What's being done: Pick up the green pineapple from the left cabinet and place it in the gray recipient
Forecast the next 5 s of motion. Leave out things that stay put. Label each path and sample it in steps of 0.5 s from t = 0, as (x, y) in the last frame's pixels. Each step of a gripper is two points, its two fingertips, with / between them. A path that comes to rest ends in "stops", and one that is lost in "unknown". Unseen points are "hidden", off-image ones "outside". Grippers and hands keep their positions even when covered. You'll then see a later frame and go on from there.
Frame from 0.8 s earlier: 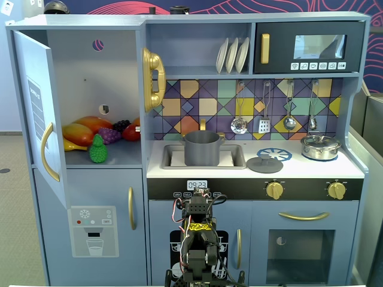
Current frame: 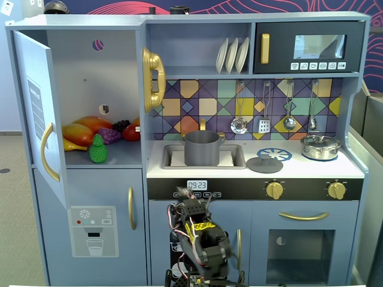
green toy pineapple: (98, 149) (98, 149) (98, 149) (98, 149) (99, 149) (99, 132) (147, 106) (188, 105) hidden hidden hidden
black robot gripper: (176, 203)/(179, 202) (109, 165)/(112, 163) (97, 161)/(101, 159) (88, 158)/(98, 154) (88, 154)/(104, 150) (87, 134)/(106, 129) (135, 105)/(155, 103) (178, 105)/(196, 105) (191, 120)/(209, 120) (194, 122)/(213, 122) (195, 145)/(210, 145)

